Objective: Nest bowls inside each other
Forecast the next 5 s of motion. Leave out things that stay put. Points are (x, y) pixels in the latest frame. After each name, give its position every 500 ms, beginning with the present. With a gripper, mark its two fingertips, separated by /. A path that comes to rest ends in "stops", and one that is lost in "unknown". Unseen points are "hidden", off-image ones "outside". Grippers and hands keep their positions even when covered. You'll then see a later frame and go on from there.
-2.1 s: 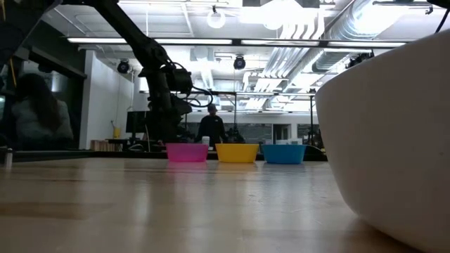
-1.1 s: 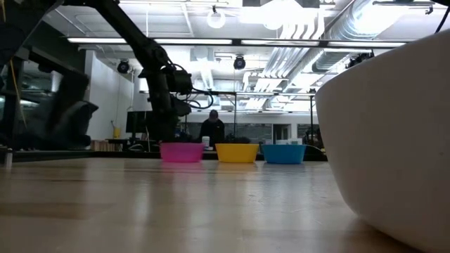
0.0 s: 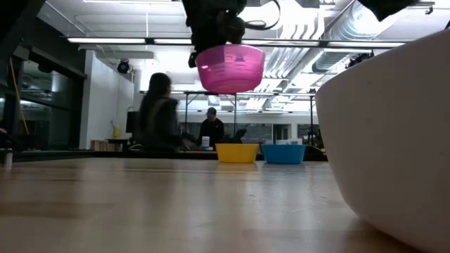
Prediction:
pink bowl: (230, 68) (236, 44) (239, 32) (239, 31) (239, 31) (236, 39) (243, 33) (244, 21) (242, 12) (243, 7) (243, 4)
robot's left gripper: (221, 77)/(221, 77) (229, 61)/(229, 61) (241, 43)/(241, 43) (238, 45)/(238, 45) (232, 55)/(232, 55) (227, 64)/(227, 64) (233, 58)/(233, 58) (234, 54)/(234, 54) (239, 42)/(239, 42) (234, 35)/(234, 35) (245, 28)/(245, 28)
robot's right gripper: (381, 17)/(378, 19) outside outside outside outside outside outside outside outside outside outside

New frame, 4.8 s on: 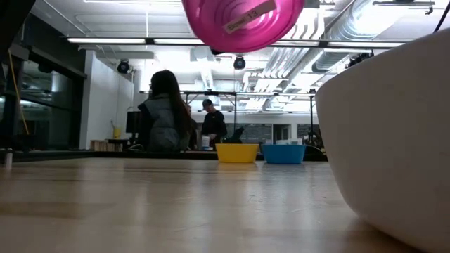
pink bowl: (243, 4) (244, 3) (243, 1) (241, 0) (241, 0) (241, 0) (241, 0) (251, 0) (271, 0) (328, 13) (406, 20)
robot's left gripper: (242, 32)/(242, 32) (244, 28)/(244, 28) (244, 27)/(244, 27) (243, 24)/(243, 24) (242, 22)/(242, 22) (245, 9)/(245, 9) (247, 7)/(247, 7) (253, 12)/outside (253, 1)/outside (228, 23)/(225, 10) (229, 33)/(227, 23)

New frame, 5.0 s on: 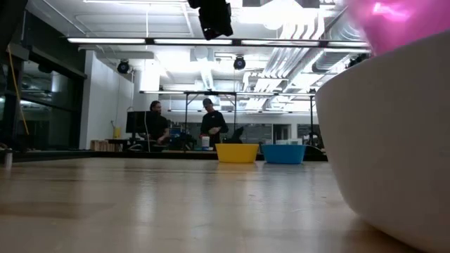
pink bowl: (406, 20) (437, 17) (419, 21) hidden hidden hidden hidden hidden hidden hidden hidden
robot's left gripper: (229, 33)/(227, 23) (237, 30)/(236, 18) (236, 30)/(236, 18) (237, 29)/(236, 17) (237, 28)/(236, 15) (237, 28)/(236, 16) (236, 29)/(235, 17) (236, 45)/(235, 37) (229, 94)/(228, 91) (229, 117)/(226, 118) (220, 126)/(217, 127)

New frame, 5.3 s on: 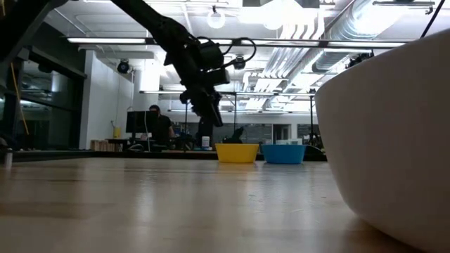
yellow bowl: (237, 153) (236, 153) (235, 153) (232, 149) (237, 138) (261, 99) (290, 46) (297, 12) (295, 9) (292, 6) (292, 3)
robot's left gripper: (221, 125)/(218, 125) (224, 143)/(221, 145) (226, 145)/(223, 147) (226, 145)/(226, 145) (230, 131)/(230, 131) (247, 107)/(247, 107) (268, 28)/(268, 28) outside outside outside outside

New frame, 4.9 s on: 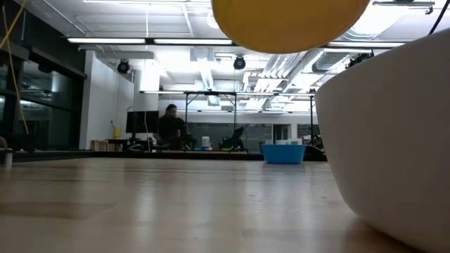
yellow bowl: (290, 4) (297, 2) (304, 0) hidden hidden hidden hidden hidden hidden hidden hidden

